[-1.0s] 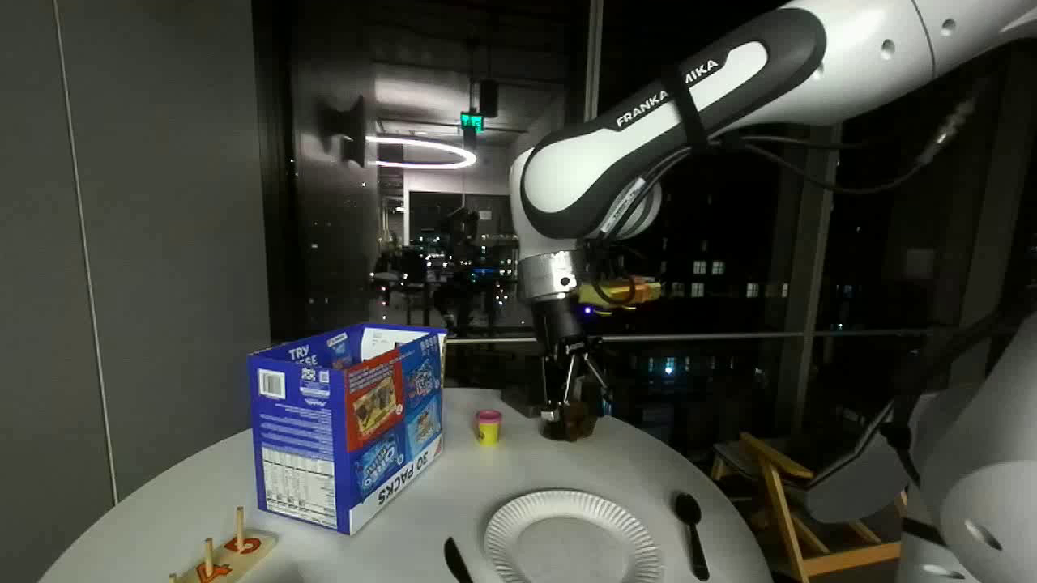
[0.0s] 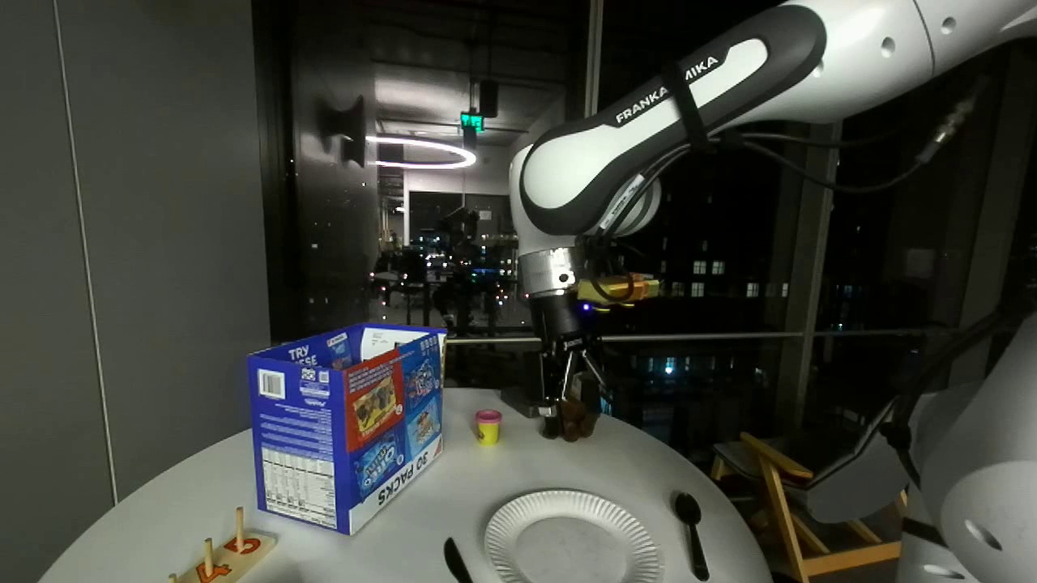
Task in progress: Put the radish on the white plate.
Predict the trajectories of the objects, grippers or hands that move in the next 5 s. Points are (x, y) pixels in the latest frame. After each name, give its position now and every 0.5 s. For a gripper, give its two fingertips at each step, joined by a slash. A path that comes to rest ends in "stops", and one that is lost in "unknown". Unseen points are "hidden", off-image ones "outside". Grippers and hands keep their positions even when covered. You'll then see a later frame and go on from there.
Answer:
red plush radish with green leaves: hidden hidden hidden hidden hidden hidden hidden hidden hidden (533, 541) (597, 501)
gripper: (594, 412)/(560, 433) (593, 419)/(559, 441) (528, 506)/(495, 548) (401, 561)/outside outside outside outside outside (351, 538)/(348, 542) (484, 469)/(481, 472) (632, 468)/(629, 472)

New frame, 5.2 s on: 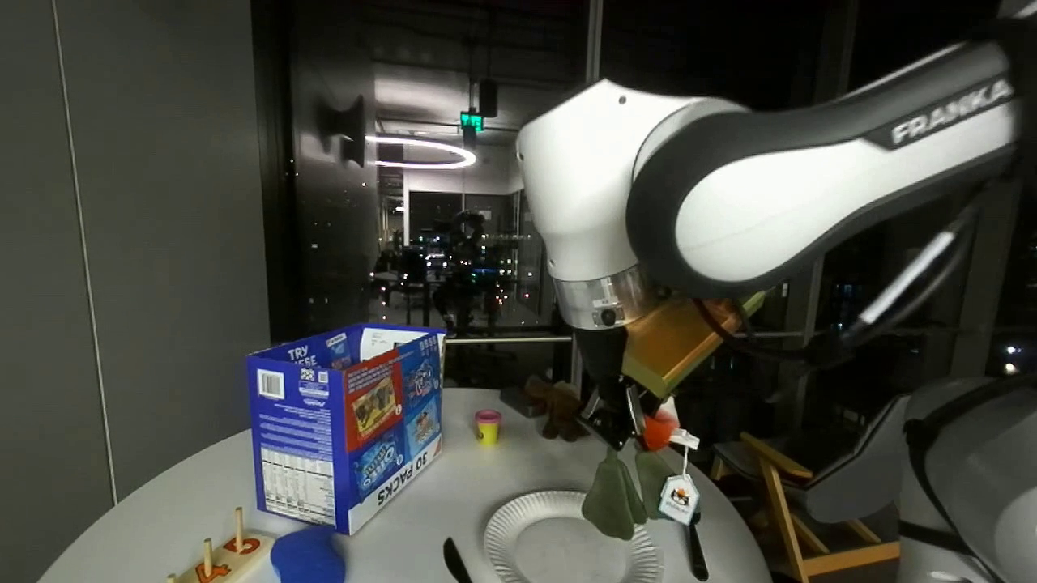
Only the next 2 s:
red plush radish with green leaves: (635, 478) (577, 496) (539, 518) (527, 528) (530, 530)
gripper: (642, 441)/(639, 444) (595, 467)/(593, 469) (565, 494)/(560, 497) (578, 489)/(548, 509) (586, 453)/(544, 478)

